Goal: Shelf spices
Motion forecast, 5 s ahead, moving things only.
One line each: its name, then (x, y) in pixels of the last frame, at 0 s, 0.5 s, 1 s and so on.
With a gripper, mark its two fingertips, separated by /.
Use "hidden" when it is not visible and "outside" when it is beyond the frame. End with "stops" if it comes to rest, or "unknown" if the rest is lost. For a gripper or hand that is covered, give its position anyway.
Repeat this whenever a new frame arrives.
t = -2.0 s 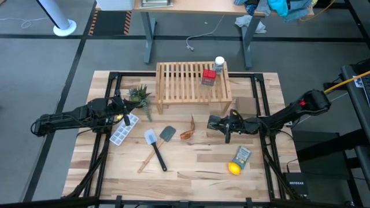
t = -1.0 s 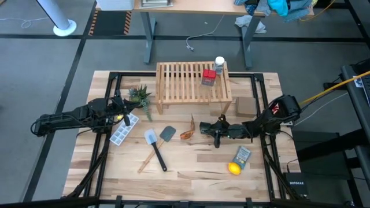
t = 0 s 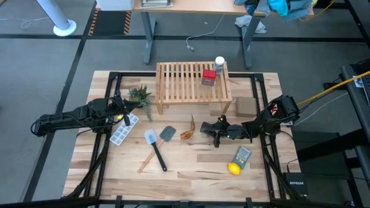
robot's right gripper: (205, 131)/(206, 126) (205, 131)/(206, 127) (202, 132)/(203, 128) (202, 132)/(203, 128) (202, 132)/(203, 127) (201, 134)/(203, 128) (200, 137)/(203, 127) (205, 138)/(207, 128) (209, 132)/(210, 121) (209, 128)/(211, 116) (205, 122)/(209, 110)

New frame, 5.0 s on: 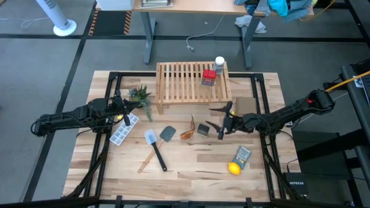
red-lidded spice container: (209, 77) (209, 77) (209, 77) (209, 77) (207, 78) (203, 79) (201, 80) (201, 85) (206, 98) (210, 111) (216, 117)
robot's right gripper: (205, 122)/(209, 110) (215, 94)/(225, 86) (212, 83)/(219, 75) (213, 83)/(218, 76) (207, 81)/(212, 73) (201, 83)/(204, 75) (200, 84)/(202, 79) (198, 89)/(199, 84) (202, 100)/(204, 95) (209, 117)/(210, 112) (216, 121)/(219, 116)

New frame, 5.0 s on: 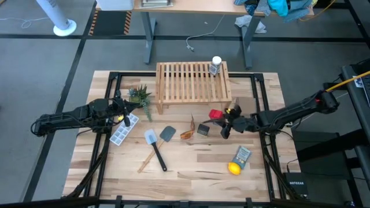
red-lidded spice container: (216, 117) (220, 115) (218, 117) (214, 120) (212, 123) (212, 123) (212, 123) (212, 125) (212, 127) stops
robot's right gripper: (216, 121)/(219, 116) (219, 119)/(222, 115) (215, 121)/(218, 117) (210, 124)/(214, 119) (208, 127)/(212, 121) (207, 126)/(211, 119) (207, 124)/(211, 118) (208, 128)/(211, 121) (208, 132)/(210, 125) (208, 132)/(210, 125) (208, 135)/(211, 126)

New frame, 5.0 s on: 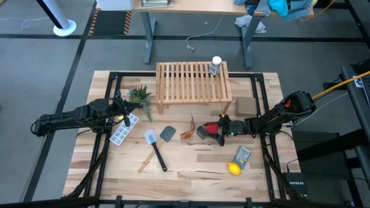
white-capped spice jar: (215, 66) (215, 66) (215, 66) (215, 66) (215, 66) (215, 66) (215, 66) (215, 66) (215, 66) (218, 73) (220, 81)
robot's right gripper: (208, 135)/(211, 126) (205, 135)/(208, 123) (205, 134)/(207, 123) (209, 129)/(209, 116) (210, 125)/(211, 111) (218, 89)/(231, 80) (218, 75)/(230, 68) (214, 73)/(224, 66) (206, 68)/(216, 60) (207, 66)/(213, 62) (208, 76)/(213, 71)

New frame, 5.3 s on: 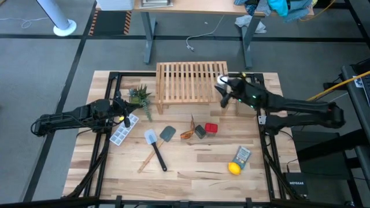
white-capped spice jar: (221, 85) (224, 100) (226, 115) (227, 128) (221, 135) (216, 141) (214, 144) stops
robot's left gripper: (139, 105)/(140, 105) (140, 105)/(140, 105) (140, 105)/(140, 105) (140, 105)/(140, 105) (140, 105)/(140, 105) (140, 105)/(140, 105) (140, 105)/(140, 105) (140, 105)/(140, 105) (140, 108)/(141, 108) (145, 112)/(145, 112) (159, 118)/(159, 119)
robot's right gripper: (216, 85)/(221, 79) (226, 106)/(229, 101) (224, 122)/(225, 116) (223, 132)/(223, 125) (217, 140)/(218, 133) (211, 145)/(212, 138) (210, 150)/(210, 140) (209, 149)/(210, 138) (209, 147)/(210, 136) (211, 146)/(211, 133) (209, 142)/(210, 129)

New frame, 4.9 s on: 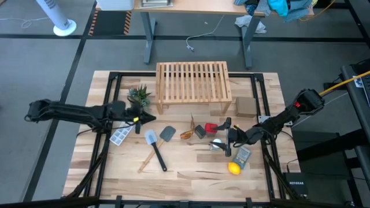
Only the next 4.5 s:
robot's left gripper: (156, 118)/(156, 118) (165, 115)/(165, 116) (172, 115)/(172, 122) (170, 130)/(170, 138) (173, 134)/(173, 141) (180, 135)/(180, 142) (180, 125)/(181, 131) (180, 120)/(181, 127) (179, 117)/(181, 123) (180, 121)/(182, 128)
robot's right gripper: (210, 142)/(210, 129) (209, 141)/(209, 129) (208, 139)/(209, 127) (202, 131)/(202, 120) (197, 131)/(198, 119) (197, 131)/(198, 120) (198, 136)/(198, 125) stops

